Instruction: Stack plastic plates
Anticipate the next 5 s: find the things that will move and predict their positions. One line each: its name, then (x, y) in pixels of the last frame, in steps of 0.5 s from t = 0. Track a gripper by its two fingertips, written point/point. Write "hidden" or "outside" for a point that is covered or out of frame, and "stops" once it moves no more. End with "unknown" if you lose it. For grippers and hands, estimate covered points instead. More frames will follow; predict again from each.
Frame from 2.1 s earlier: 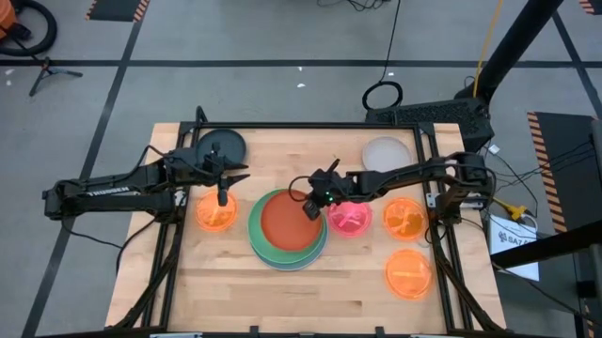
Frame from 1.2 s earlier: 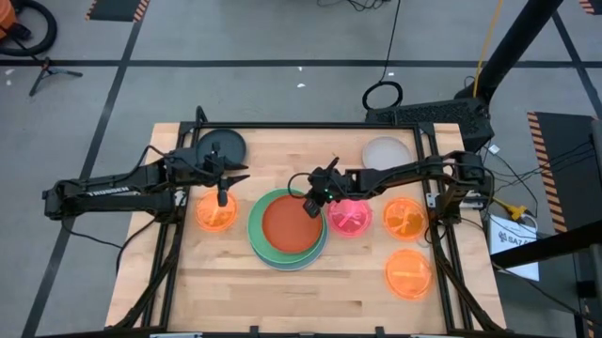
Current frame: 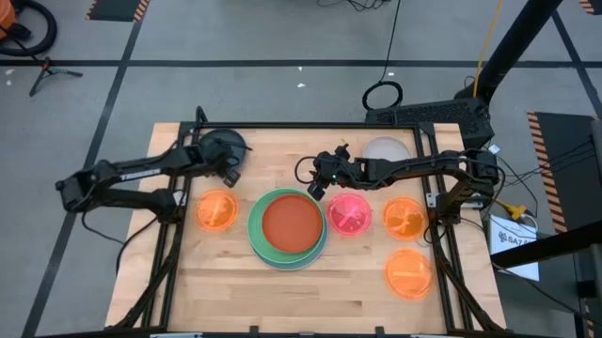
dark slate plate: (221, 150) (221, 150) (219, 149) (220, 148) (227, 149) (241, 148) (261, 155) (267, 156) stops
robot's left gripper: (225, 161)/(229, 165) (235, 166)/(238, 169) (235, 164)/(239, 168) (237, 166)/(240, 170) (241, 171)/(241, 171) (249, 172)/(249, 172) (264, 184)/(264, 184) (268, 185)/(268, 186) (273, 184)/(273, 184) stops
robot's right gripper: (310, 171)/(314, 166) (310, 171)/(314, 166) (310, 171)/(314, 166) (310, 171)/(314, 166) (310, 171)/(314, 166) (309, 167)/(315, 164) (296, 161)/(303, 157) (292, 154)/(299, 151) stops

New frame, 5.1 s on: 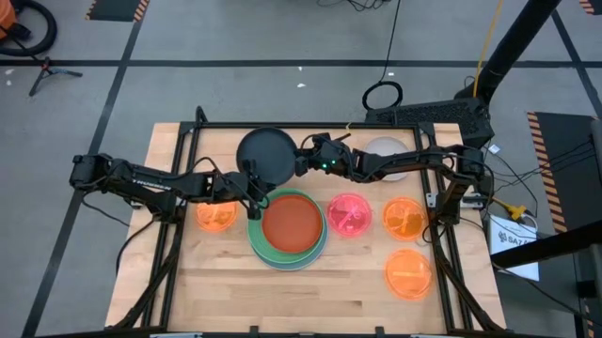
dark slate plate: (267, 157) (273, 166) (281, 181) (296, 223) stops
robot's left gripper: (276, 185)/(276, 187) (277, 180)/(278, 190) (264, 181)/(265, 191) (253, 180)/(254, 191) stops
robot's right gripper: (294, 152)/(295, 151) (297, 154)/(297, 154) (302, 164)/(302, 164) (310, 198)/(310, 198) (308, 198)/(309, 197) (307, 196)/(310, 192) (312, 184)/(316, 181) (335, 164)/(340, 162) (363, 169)/(368, 166) stops

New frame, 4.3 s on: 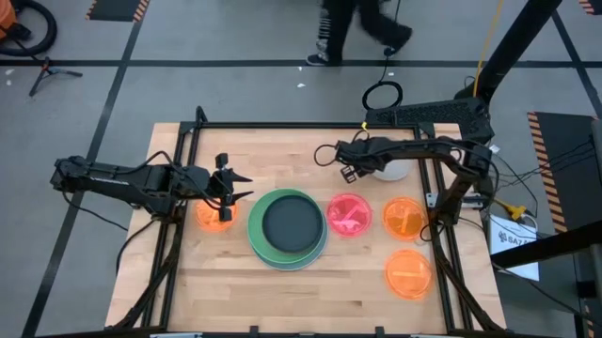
light grey plate: (387, 158) (388, 158) (389, 159) (390, 162) (391, 165) (390, 165) (388, 162) (379, 162) (343, 179) (308, 196) (293, 209)
robot's right gripper: (363, 167)/(368, 164) (361, 169)/(365, 167) (363, 167)/(364, 166) (357, 166)/(357, 166) (359, 161)/(359, 161) (364, 165)/(371, 162) (361, 168)/(368, 165) (359, 166)/(360, 166) (330, 168)/(330, 168) (303, 218)/(303, 218) (301, 233)/(301, 231)

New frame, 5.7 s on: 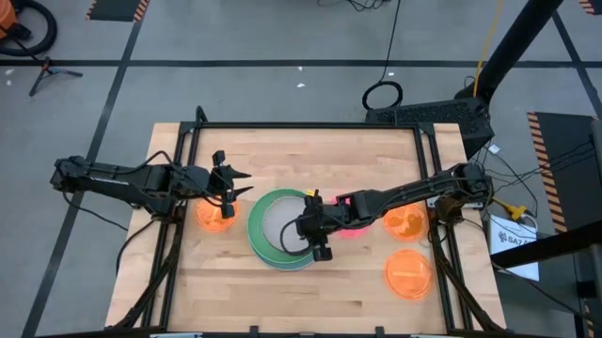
robot's left gripper: (251, 176)/(253, 187) (250, 177)/(252, 187) (242, 174)/(246, 182) (229, 176)/(234, 183) (231, 184)/(235, 192) (236, 194)/(237, 202) (237, 188)/(238, 196) (240, 188)/(240, 196) (237, 177)/(238, 185) (242, 184)/(240, 192) (241, 193)/(239, 201)
robot's right gripper: (301, 237)/(300, 230) (311, 232)/(309, 224) (318, 208)/(318, 202) (327, 203)/(327, 197) stops

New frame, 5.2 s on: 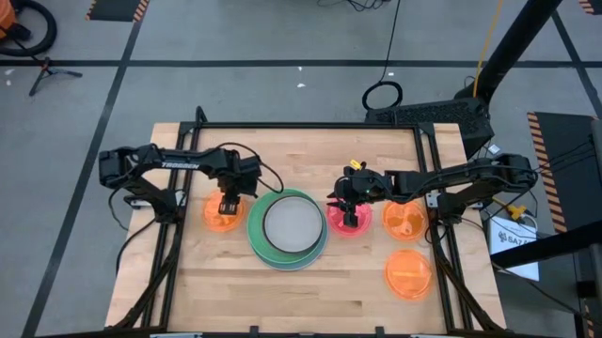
translucent orange plate: (225, 210) (223, 208) (223, 201) (227, 195) (233, 188) (239, 182) (259, 155) (281, 191) (293, 216) (292, 223) (292, 223)
robot's left gripper: (238, 194)/(236, 202) (240, 193)/(238, 201) (237, 180)/(237, 188) (237, 179)/(236, 186) (232, 180)/(232, 180) (235, 164)/(235, 164) (243, 138)/(243, 138) (272, 167)/(272, 167) (283, 196)/(283, 196) (283, 190)/(283, 195) (279, 187)/(279, 193)

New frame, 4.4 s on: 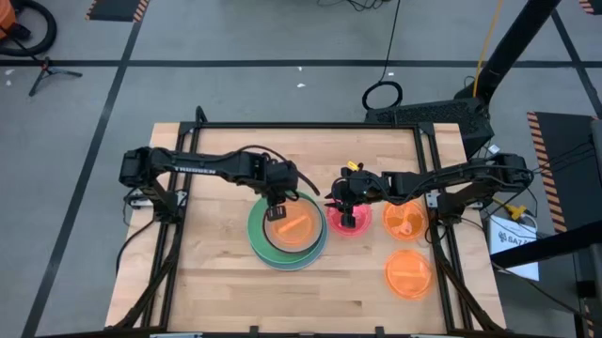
robot's left gripper: (284, 194)/(284, 199) (283, 188)/(284, 193) (269, 176)/(270, 182) (247, 179)/(248, 185) (240, 185)/(240, 191) (240, 187)/(240, 193) (224, 175)/(224, 180) stops
robot's right gripper: (324, 204)/(324, 198) (325, 204)/(325, 198) (318, 196)/(319, 191) (313, 182)/(316, 177) (322, 153)/(326, 149) (344, 182)/(348, 178) (339, 194)/(343, 191) (348, 196)/(352, 192) (346, 200)/(349, 195) (346, 198)/(349, 193) (345, 199)/(351, 190)

